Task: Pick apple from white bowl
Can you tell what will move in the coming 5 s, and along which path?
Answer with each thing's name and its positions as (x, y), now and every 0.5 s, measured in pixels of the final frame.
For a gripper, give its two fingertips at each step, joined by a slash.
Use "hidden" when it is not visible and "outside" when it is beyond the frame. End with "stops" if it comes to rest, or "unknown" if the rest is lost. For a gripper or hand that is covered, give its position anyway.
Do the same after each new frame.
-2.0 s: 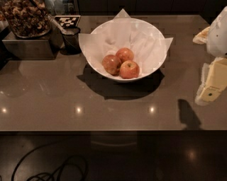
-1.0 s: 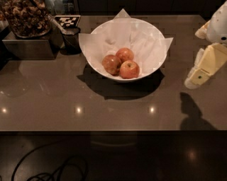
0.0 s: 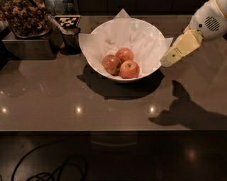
robot gripper: (164, 63)/(184, 32) (160, 65)/(182, 34) (150, 64)/(170, 35) (144, 63)/(160, 37) (143, 59)/(155, 40) (131, 61)/(143, 41) (122, 61)/(134, 42) (125, 65)/(135, 47) (129, 70)/(140, 52) (126, 68)/(138, 49) (120, 64)/(135, 43)

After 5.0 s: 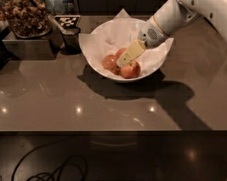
red apple: (131, 70) (131, 70) (131, 70) (131, 70) (131, 69) (130, 69) (130, 69) (130, 68) (131, 68) (133, 65) (133, 59)
robot gripper: (120, 64)/(135, 43) (122, 66)/(136, 45) (124, 68)/(138, 46) (124, 70)/(137, 48) (124, 72)/(136, 50) (124, 74)/(135, 53) (125, 77)/(135, 57) (124, 77)/(134, 59) (126, 77)/(134, 59) (128, 75)/(137, 57) (129, 70)/(138, 51)

